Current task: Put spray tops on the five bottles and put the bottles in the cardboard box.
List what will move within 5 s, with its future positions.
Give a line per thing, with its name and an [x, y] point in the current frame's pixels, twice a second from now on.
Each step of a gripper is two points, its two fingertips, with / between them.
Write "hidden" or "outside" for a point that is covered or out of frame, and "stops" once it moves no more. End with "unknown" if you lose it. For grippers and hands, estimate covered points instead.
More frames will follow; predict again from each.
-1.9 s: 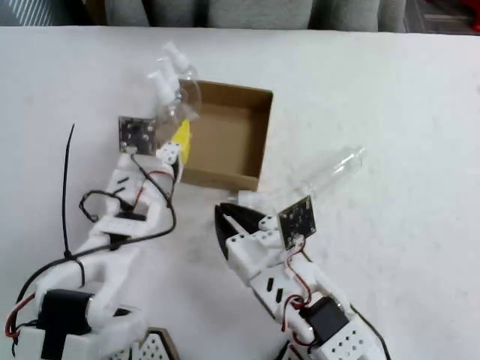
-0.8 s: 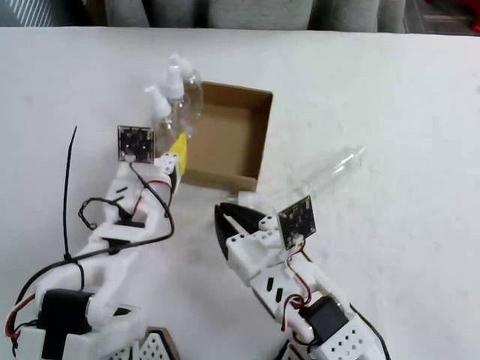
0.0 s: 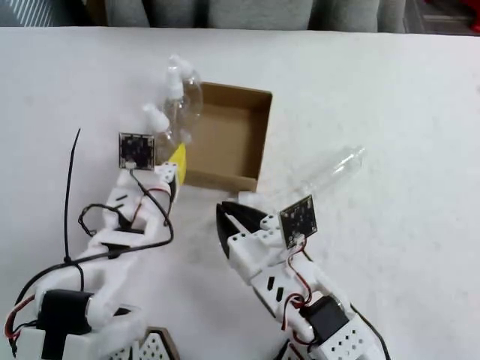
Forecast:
left gripper: [155, 141]/[183, 143] [154, 146]/[204, 157] [154, 146]/[205, 157] [148, 143]/[200, 151] [140, 152]/[188, 158] [131, 181]/[166, 184] [116, 203]/[133, 204] [103, 219]/[112, 220] [104, 226]/[112, 227] stops
right gripper: [217, 204]/[223, 202] [217, 204]/[223, 202] [217, 204]/[223, 202] [217, 206]/[223, 203] [220, 206]/[225, 203] [225, 204]/[230, 202] [238, 204]/[244, 201] [248, 215]/[255, 205] [235, 256]/[240, 226] [229, 265]/[226, 233] [236, 260]/[234, 232]

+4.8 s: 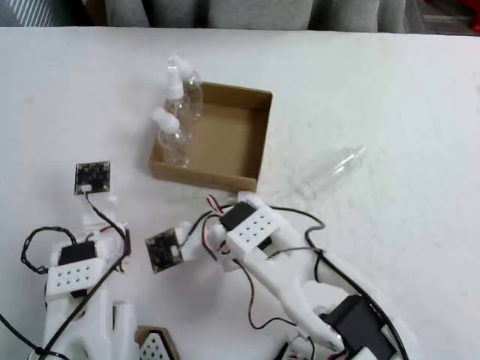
white spray top with tube: hidden hidden [241, 218] [241, 218] [241, 218] [241, 218] [241, 217] hidden hidden [79, 196] [72, 196]
left gripper: [107, 228]/[114, 229] [107, 228]/[114, 229] [107, 228]/[114, 229] [159, 223]/[167, 228] [217, 223]/[238, 250] [219, 217]/[232, 244] [221, 213]/[228, 238] [227, 218]/[233, 231] [197, 220]/[203, 232] [105, 211]/[117, 222] [59, 208]/[81, 218]
right gripper: [231, 267]/[225, 238] [242, 249]/[246, 222] [323, 223]/[349, 212] [350, 225]/[380, 226] stops

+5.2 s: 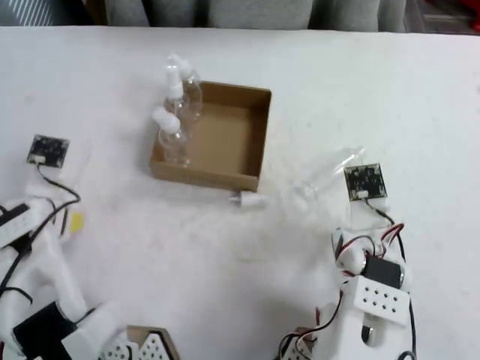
white spray top with tube: [67, 196] [66, 195] [66, 195] hidden hidden hidden [39, 152] [39, 154] [60, 163] [86, 176] [107, 189]
left gripper: [53, 209]/[80, 219] [47, 210]/[66, 214] [61, 210]/[80, 214] [46, 206]/[66, 209] [29, 196]/[48, 194] [26, 182]/[41, 175] [22, 168]/[34, 155] [24, 160]/[36, 156] [50, 165]/[69, 166] [78, 178]/[104, 176] [97, 193]/[129, 188]

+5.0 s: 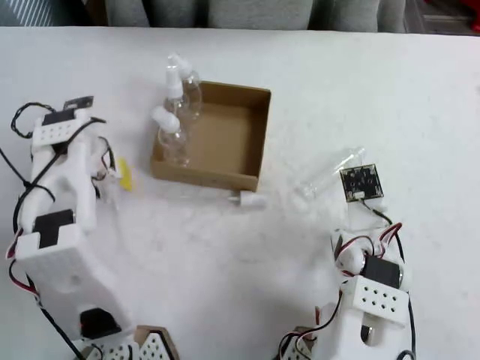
clear plastic bottle: hidden hidden hidden hidden hidden [366, 159] [334, 153] [248, 166] [213, 187] [209, 194] [209, 194]
white spray top with tube: [107, 189] [108, 193] [109, 196] [103, 195] [103, 195] [101, 187] [86, 166] [54, 111] [112, 59] [157, 65] [174, 81]
left gripper: [97, 193]/[129, 188] [97, 199]/[127, 192] [97, 204]/[126, 195] [97, 200]/[116, 193] [96, 200]/[115, 193] [96, 189]/[115, 186] [81, 166]/[100, 163] [40, 103]/[68, 94] [92, 44]/[123, 34] [139, 44]/[174, 42] [161, 58]/[194, 61]
right gripper: [347, 227]/[377, 225] [347, 227]/[377, 225] [347, 227]/[377, 225] [347, 227]/[377, 225] [350, 211]/[382, 211] [349, 150]/[389, 150] [313, 140]/[351, 142] [227, 168]/[265, 147] [191, 193]/[225, 167] [187, 199]/[219, 175] [187, 200]/[219, 176]

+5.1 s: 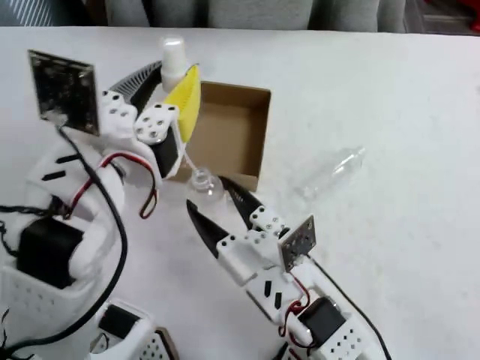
clear plastic bottle: [209, 194] [209, 195] [210, 195] [214, 193] [233, 182] [244, 172] [245, 171] [241, 173] [239, 175] [245, 167] [254, 147]
white spray top with tube: [177, 84] [187, 114] [196, 144] [209, 166] [231, 153] [248, 144] [252, 145] [251, 152] [250, 156] [260, 150] [273, 132]
left gripper: [164, 61]/[197, 65] [174, 95]/[206, 99] [184, 128]/[215, 134] [189, 158]/[224, 168] [178, 174]/[224, 195] [205, 202]/[220, 209] [224, 212]/[230, 216] [229, 207]/[235, 212] [232, 205]/[237, 209] [206, 212]/[211, 215] [166, 219]/[173, 222]
right gripper: [187, 200]/[219, 176] [188, 201]/[220, 177] [189, 202]/[222, 177] [194, 198]/[227, 175] [213, 179]/[250, 162] [227, 168]/[265, 154] [230, 165]/[268, 153] [228, 167]/[266, 155] [226, 169]/[264, 157] [234, 161]/[274, 152] [246, 141]/[288, 134]

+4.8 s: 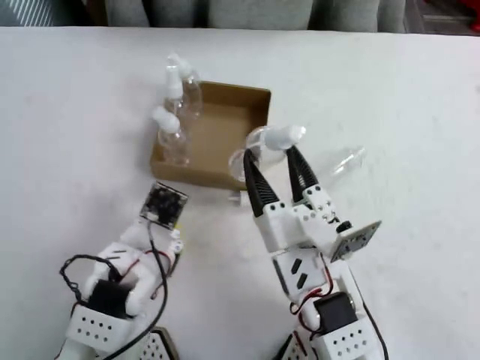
clear plastic bottle: [253, 154] [254, 137] [255, 110] [254, 93] [252, 92] [253, 92] [254, 93] [257, 95] [257, 97] [256, 97] [251, 99]
white spray top with tube: [275, 141] [269, 118] [264, 89] [258, 71] [253, 71] [254, 71] [256, 72] [262, 75] [263, 77] [261, 77] [251, 79]
left gripper: [174, 215]/[180, 218] [155, 224]/[162, 227] stops
right gripper: [247, 149]/[290, 143] [244, 128]/[283, 120] [242, 98]/[278, 95] [239, 82]/[273, 79] [237, 83]/[269, 79] [238, 83]/[270, 79] [239, 84]/[272, 80] [242, 85]/[279, 82] [243, 89]/[293, 88] [242, 89]/[293, 88] [236, 93]/[288, 86]

